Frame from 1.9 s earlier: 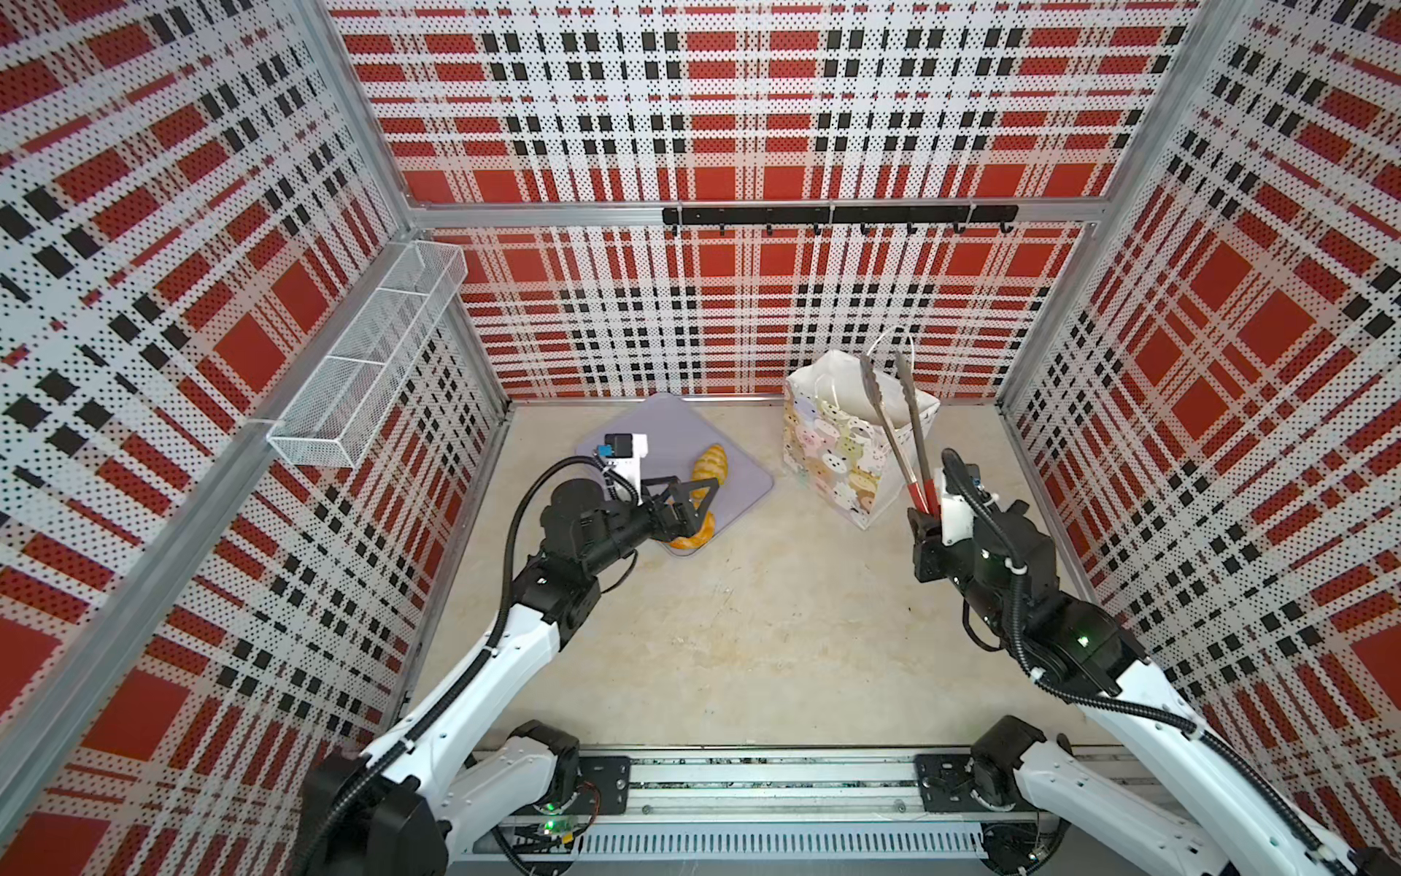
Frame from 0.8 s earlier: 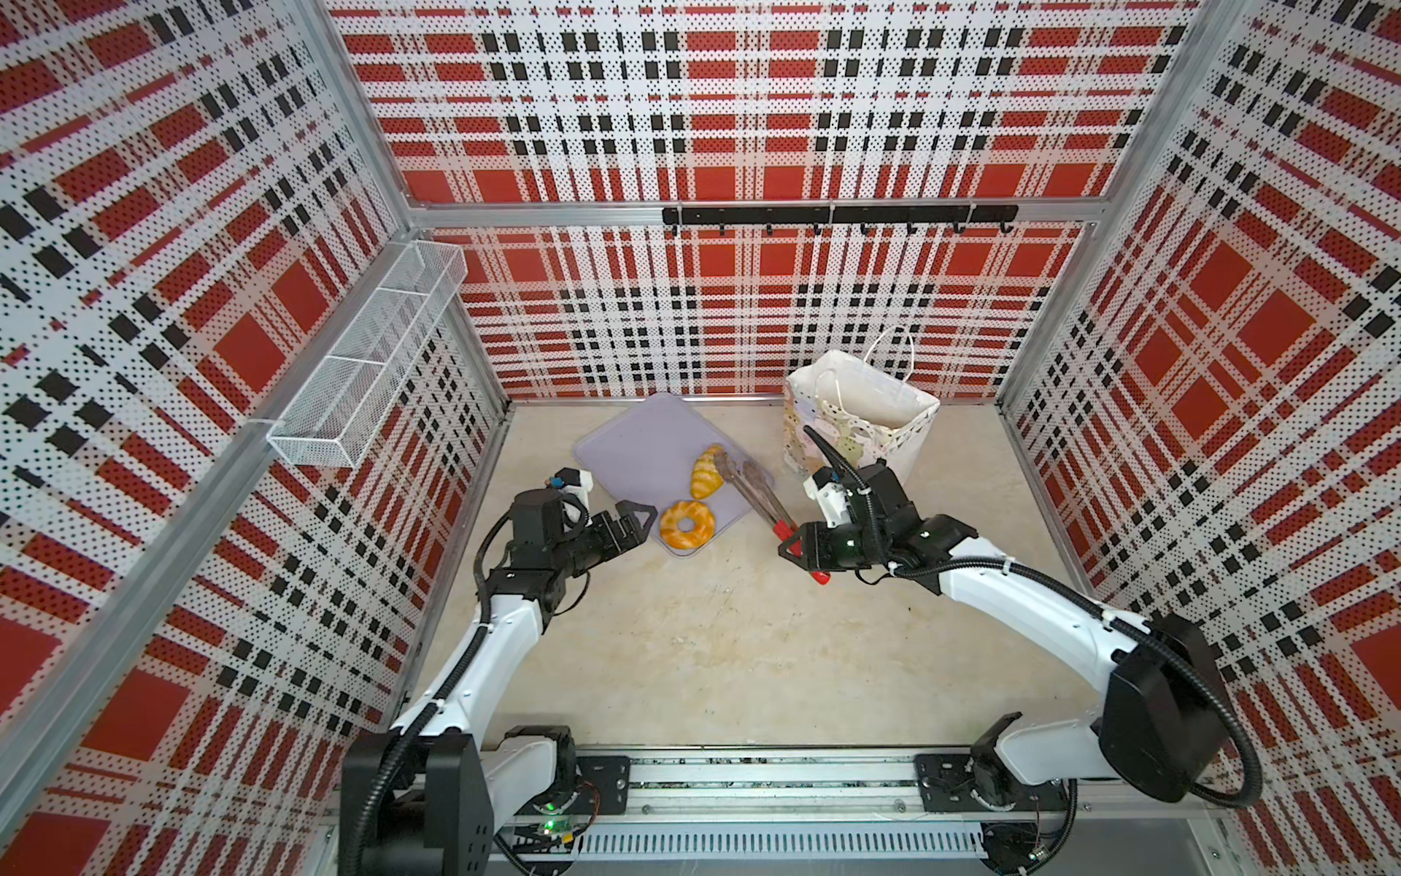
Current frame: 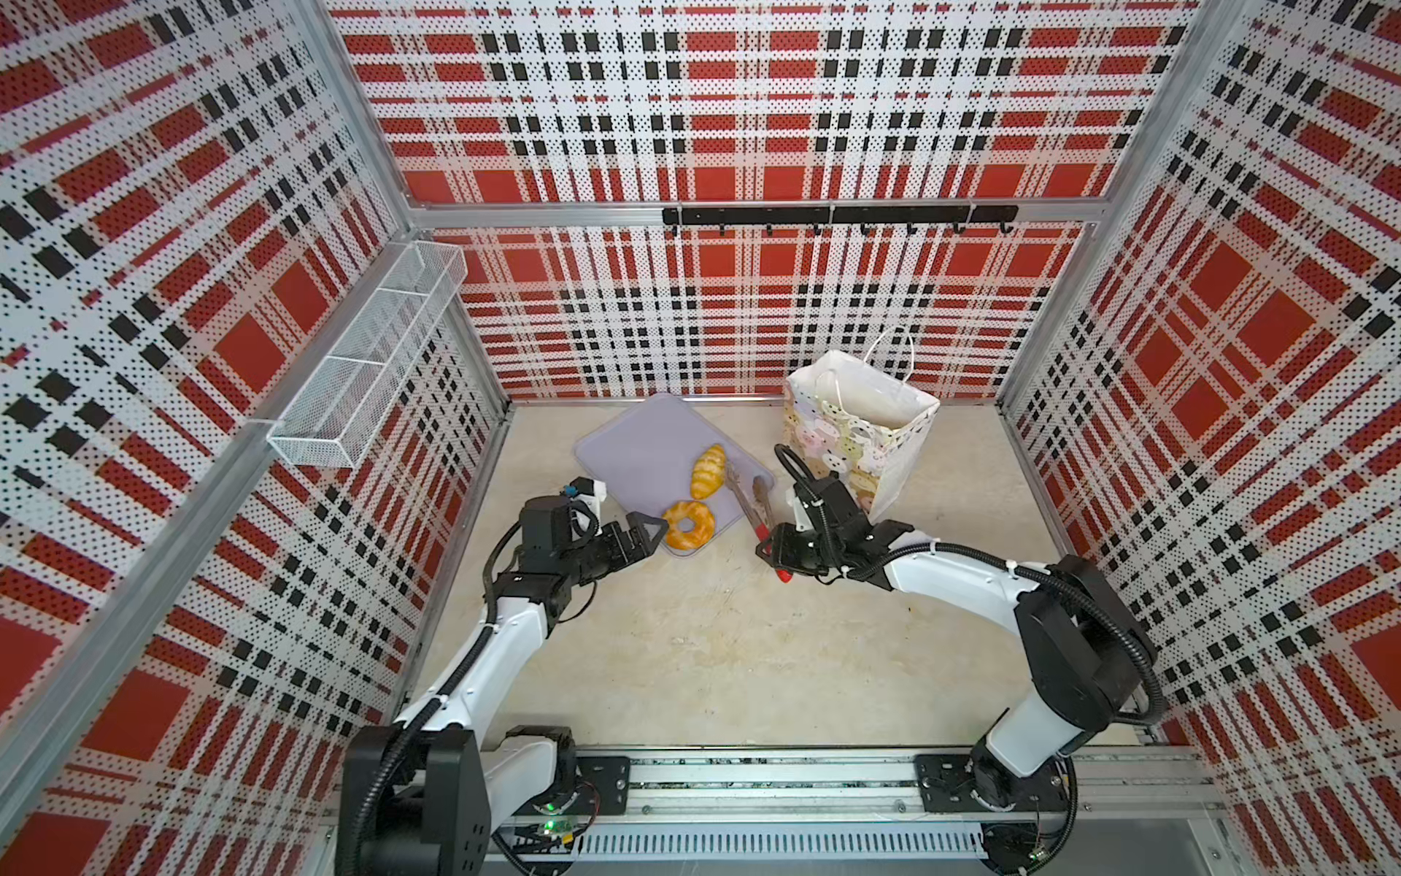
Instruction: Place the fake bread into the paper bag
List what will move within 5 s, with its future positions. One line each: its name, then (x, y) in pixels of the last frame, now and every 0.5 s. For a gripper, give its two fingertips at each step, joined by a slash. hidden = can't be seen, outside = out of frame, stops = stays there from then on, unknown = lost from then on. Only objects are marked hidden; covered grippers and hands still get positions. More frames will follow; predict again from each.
striped croissant bread: (707, 471) (707, 471) (707, 471) (697, 464) (688, 453) (726, 386) (778, 357) (806, 364) (838, 359) (866, 362) (878, 347)
red-handled metal tongs: (762, 523) (746, 504) (740, 508) (739, 507) (739, 503) (781, 461) (831, 445) (852, 451) (877, 443) (896, 442) (909, 434)
robot's left gripper: (631, 543)/(667, 525) (630, 545)/(665, 526) (627, 544)/(662, 525) (626, 544)/(662, 525) (621, 537)/(658, 519) (634, 505)/(670, 500) (688, 488)/(723, 495) (711, 474)/(746, 480) (724, 466)/(758, 471) stops
robot's right gripper: (756, 551)/(771, 555) (744, 539)/(758, 542) (736, 542)/(750, 544) (731, 543)/(740, 544) (742, 542)/(751, 542) (797, 520)/(804, 515) (840, 516)/(850, 512) (858, 516)/(869, 512) (882, 502)/(894, 499) (894, 506)/(906, 505) (901, 503)/(912, 501)

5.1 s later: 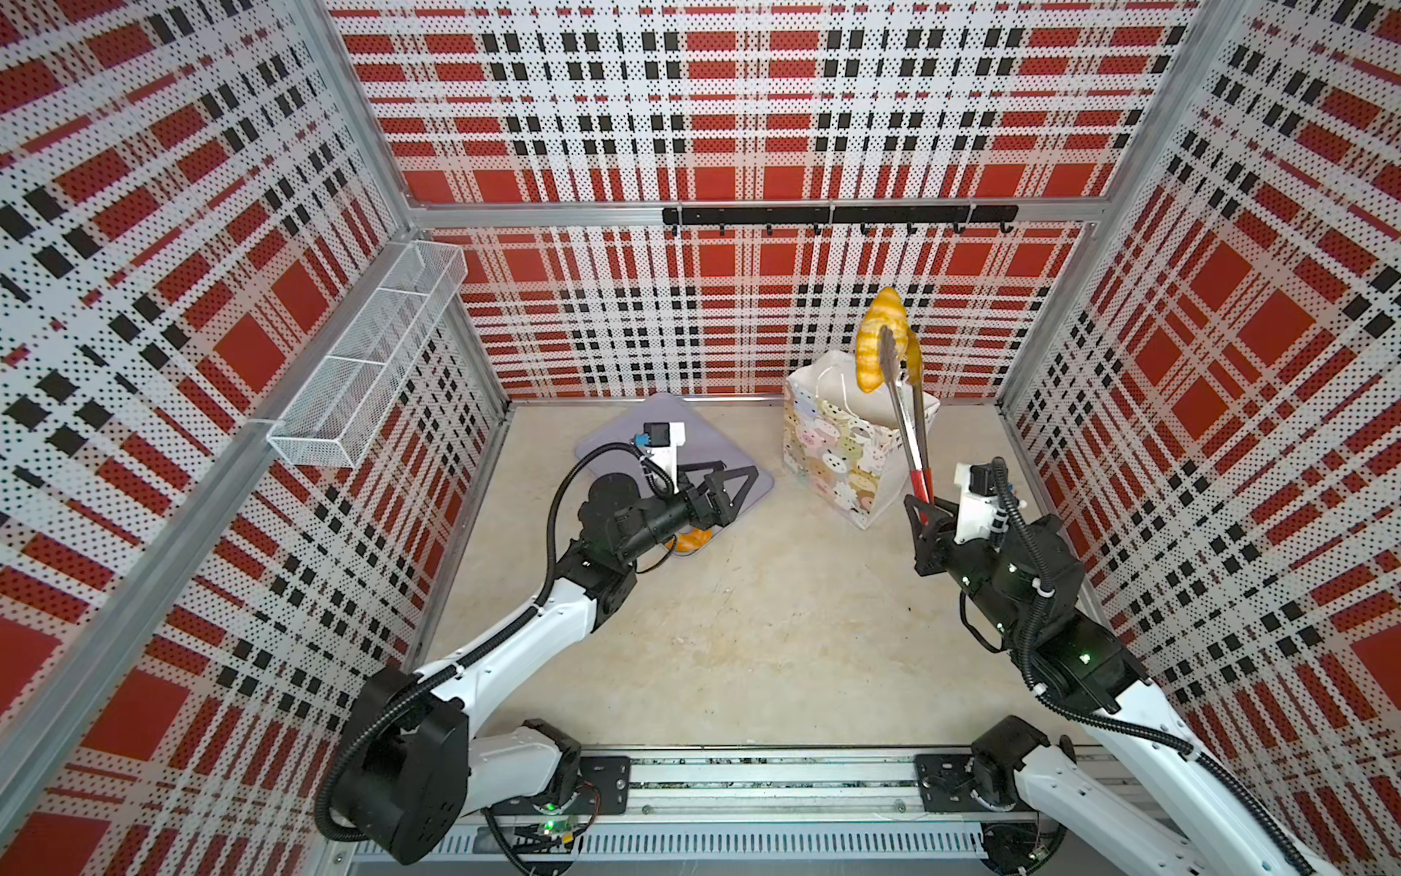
striped croissant bread: (880, 339) (904, 355) (888, 396) (874, 411) (865, 420) stops
red-handled metal tongs: (913, 429) (924, 436) (918, 454) (915, 447) (887, 446) (804, 494) (780, 521) (770, 529) (763, 530) stops
robot's left gripper: (722, 465)/(755, 471) (720, 463)/(753, 470) (718, 463)/(752, 470) (710, 464)/(743, 470) (648, 478)/(679, 471) (611, 514)/(648, 494) (592, 530)/(633, 507) (601, 540)/(641, 519) stops
robot's right gripper: (907, 498)/(918, 496) (917, 498)/(929, 498) (913, 508)/(931, 508) (916, 504)/(932, 504) (890, 514)/(903, 509) (822, 552)/(831, 542) (810, 562)/(821, 552) (794, 566)/(806, 556) (781, 562)/(792, 554) stops

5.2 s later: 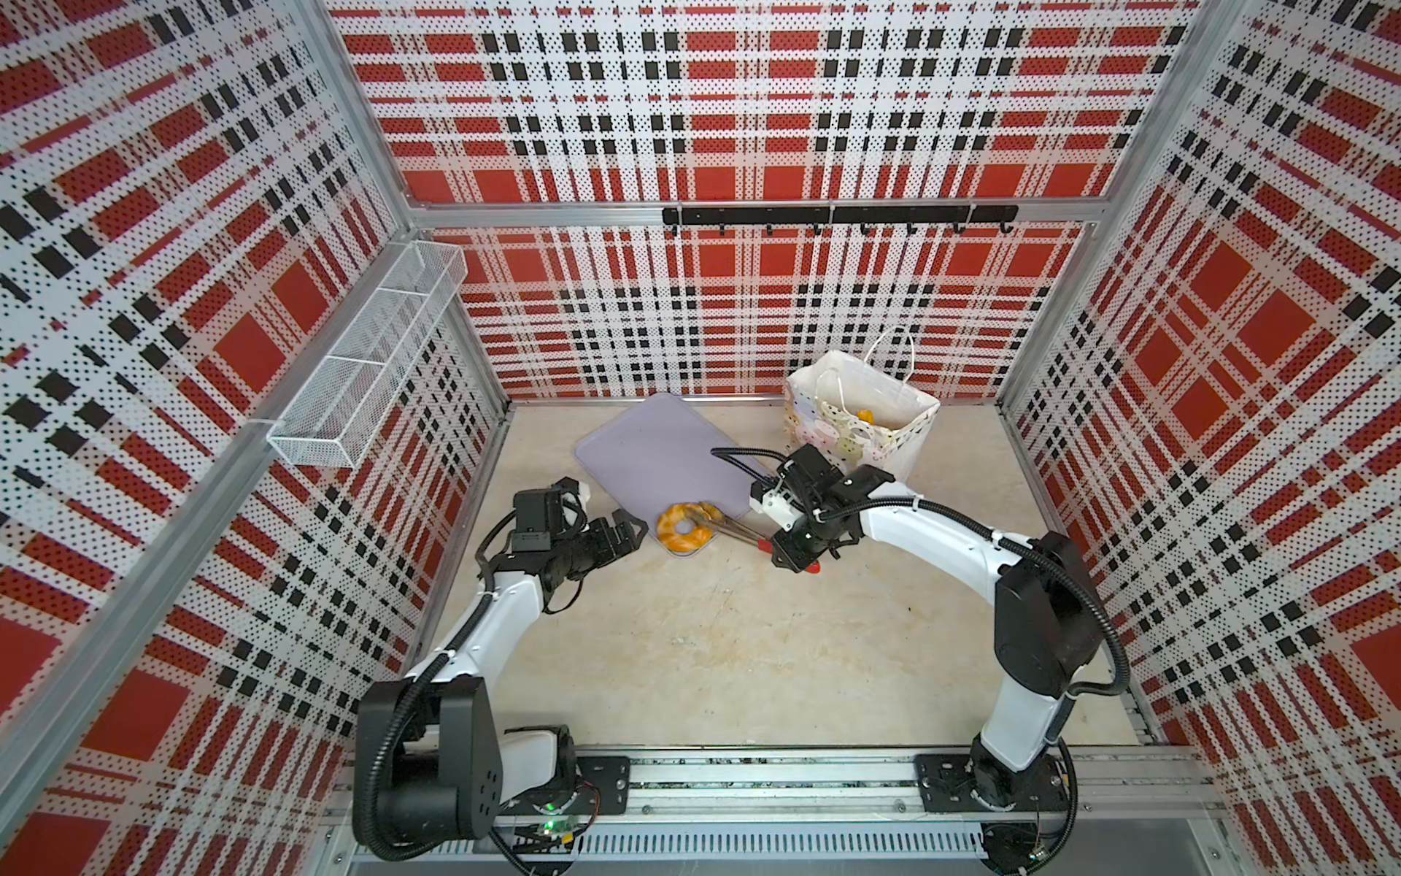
ring-shaped bread: (685, 526) (685, 506) (694, 440) (718, 383) (786, 333) (854, 302) (919, 300) (908, 322) (881, 361) (869, 390) (868, 389)
red-handled metal tongs: (757, 539) (762, 526) (771, 482) (792, 442) (853, 410) (910, 393) (963, 401) (950, 410) (923, 441) stops
robot's left gripper: (607, 548)/(647, 527) (606, 533)/(646, 514) (630, 497)/(667, 487) (652, 482)/(688, 474) (682, 467)/(718, 461) (704, 450)/(740, 447) (730, 444)/(764, 443) (734, 444)/(767, 446) (734, 456)/(767, 462) stops
robot's right gripper: (774, 563)/(781, 557) (784, 557)/(791, 552) (798, 532)/(806, 526) (818, 500)/(827, 494) (864, 465)/(874, 461) (916, 456)/(929, 453) (961, 466)/(975, 465) (953, 468)/(966, 467) (931, 487)/(944, 485) (919, 504)/(935, 500) (912, 504)/(929, 500)

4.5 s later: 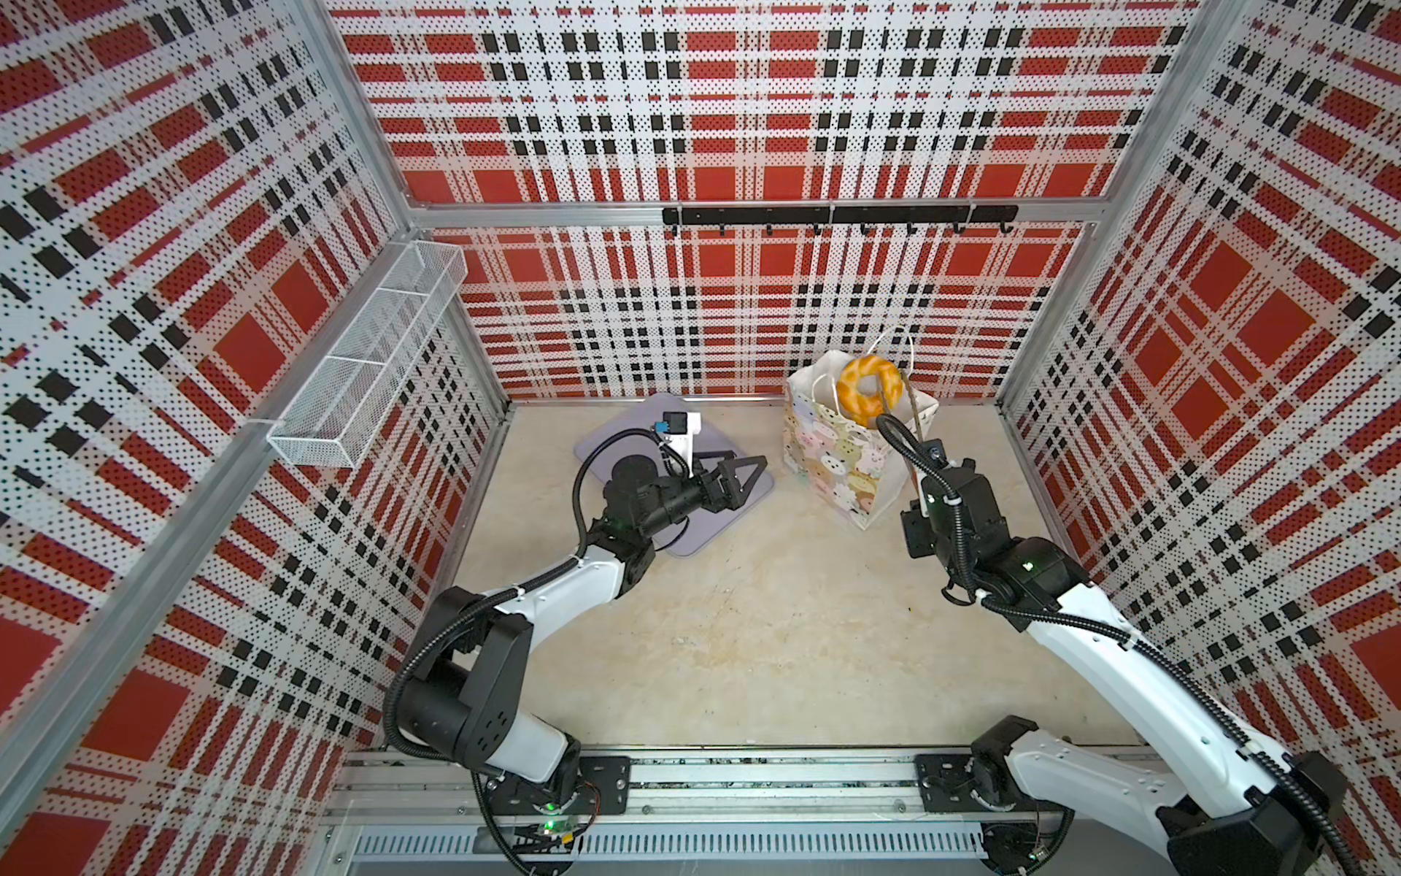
ring-shaped bread: (869, 390) (868, 389) (868, 388) (867, 388) (867, 388) (869, 387) (864, 396) (853, 415) (852, 422) stops
red-handled metal tongs: (911, 453) (915, 448) (919, 443) (924, 438) (918, 419) (923, 413) (922, 426) (891, 447) (858, 485) (825, 523) (819, 542)
robot's left gripper: (732, 454)/(764, 460) (727, 456)/(759, 461) (719, 460)/(750, 466) (710, 461)/(741, 466) (698, 460)/(730, 466) (696, 464)/(729, 471) (695, 469)/(727, 475) (695, 471)/(727, 477) (684, 472)/(718, 477) (652, 512)/(690, 502) (646, 525)/(684, 514)
robot's right gripper: (919, 504)/(935, 500) (912, 504)/(929, 500) (919, 500)/(934, 498) (933, 503)/(945, 501) (929, 497)/(940, 496) (927, 456)/(939, 455) (930, 458)/(942, 456) (917, 479)/(928, 476) (897, 524)/(906, 520) (840, 588)/(849, 585) (830, 597)/(839, 594)

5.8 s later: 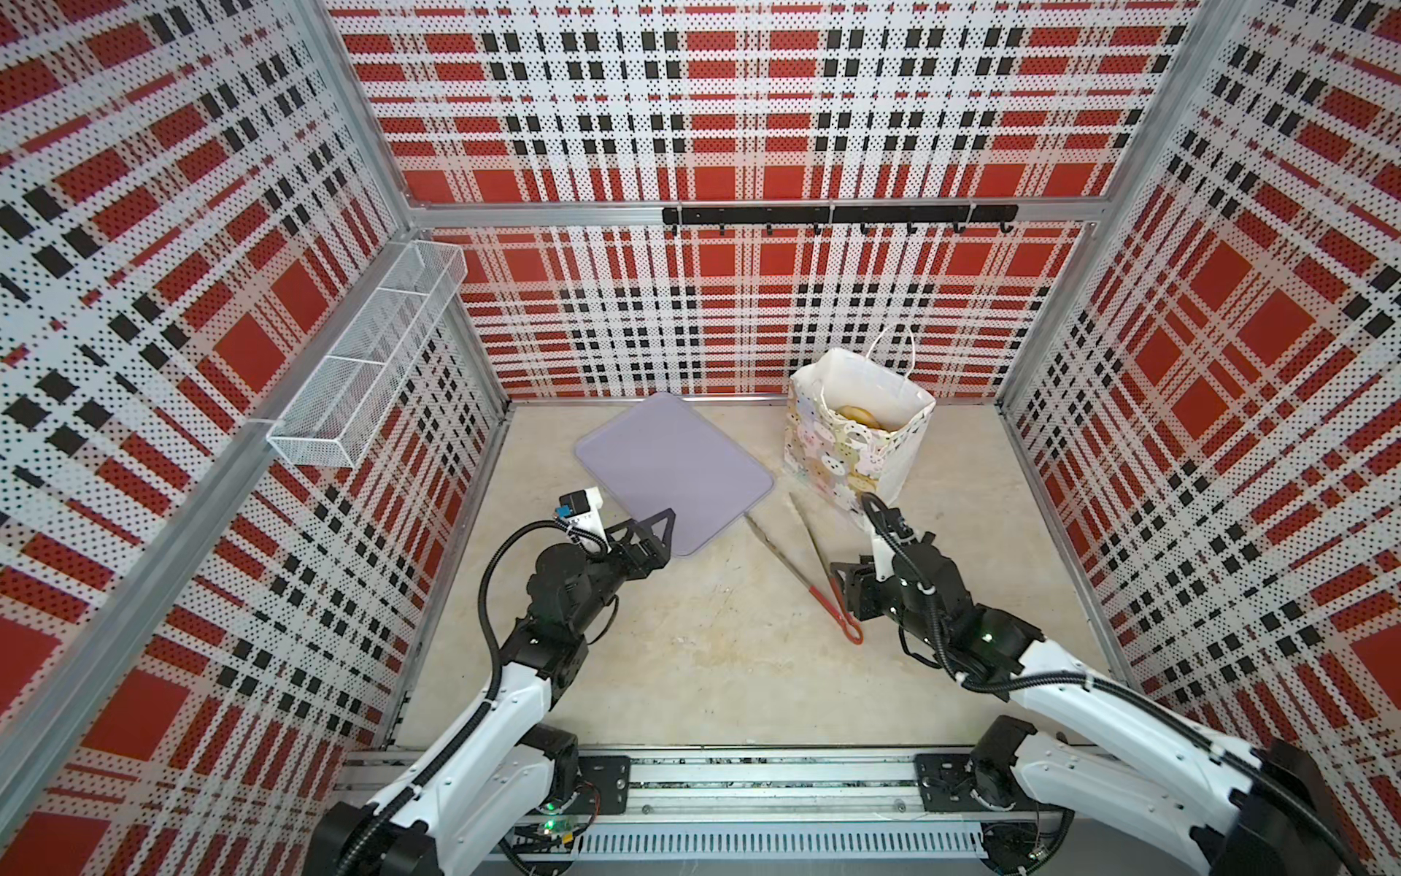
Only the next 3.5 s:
robot's left gripper: (632, 522)/(671, 512) (587, 513)/(632, 495) (501, 544)/(553, 511) (525, 535)/(582, 517) (525, 518)/(582, 502) stops
robot's right gripper: (832, 568)/(860, 561) (905, 515)/(963, 520) (965, 521)/(1021, 540) (937, 508)/(990, 515) (909, 510)/(961, 509) stops

